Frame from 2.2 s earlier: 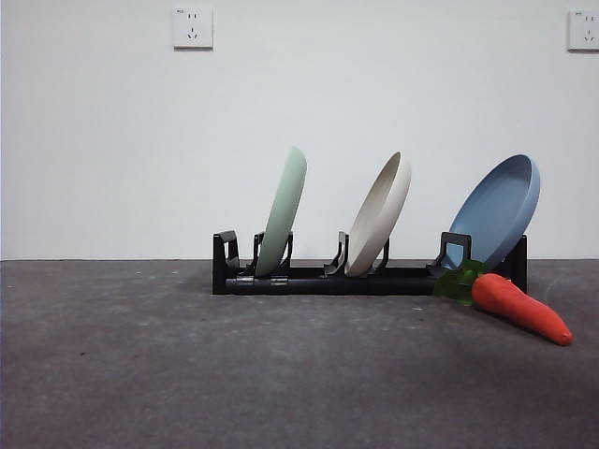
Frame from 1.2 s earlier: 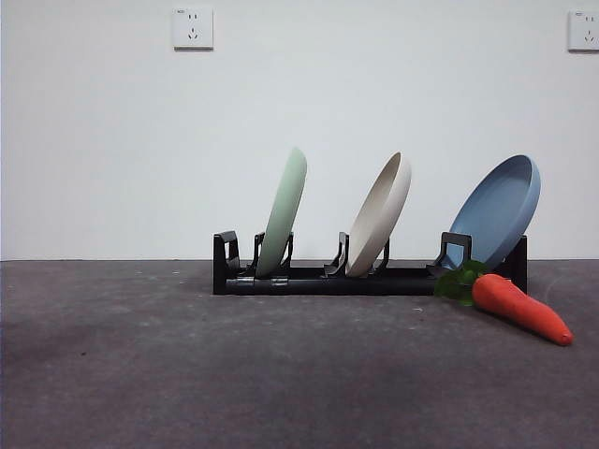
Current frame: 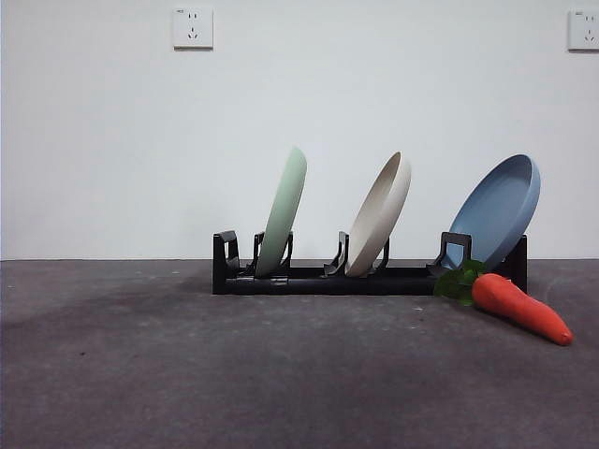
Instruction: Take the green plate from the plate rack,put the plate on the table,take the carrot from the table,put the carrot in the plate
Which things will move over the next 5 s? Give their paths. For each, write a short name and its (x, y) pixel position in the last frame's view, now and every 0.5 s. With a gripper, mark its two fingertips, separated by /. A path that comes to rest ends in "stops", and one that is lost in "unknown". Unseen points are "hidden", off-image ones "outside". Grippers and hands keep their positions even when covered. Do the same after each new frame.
green plate: (282, 212) (282, 212) (282, 212) (281, 205) (262, 129) (247, 76) (268, 204) (278, 318) (280, 329) stops
left gripper: outside (238, 95)/(287, 64) (272, 173)/(317, 161) (287, 178)/(313, 177) (285, 162)/(297, 165) outside (273, 201)/(277, 206) (276, 297)/(281, 328) (295, 200)/(324, 238) outside outside
right gripper: outside outside outside outside outside outside outside outside outside (499, 174)/(572, 197) (474, 252)/(537, 263)

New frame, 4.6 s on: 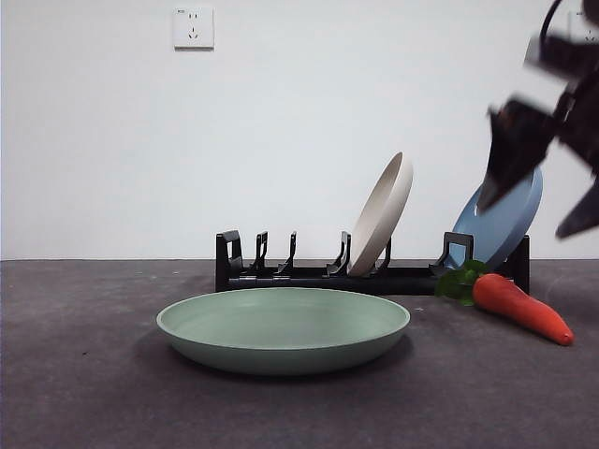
orange carrot with green leaves: (505, 302) (504, 303) (504, 304) (483, 267) (389, 244) (276, 309) stops
right gripper: (477, 213)/(558, 235) (473, 263)/(530, 271) (475, 297)/(512, 295) (458, 262)/(489, 260) (369, 240)/(403, 239) (257, 290)/(302, 294) (286, 170)/(364, 205) (513, 2)/(587, 82) outside outside outside

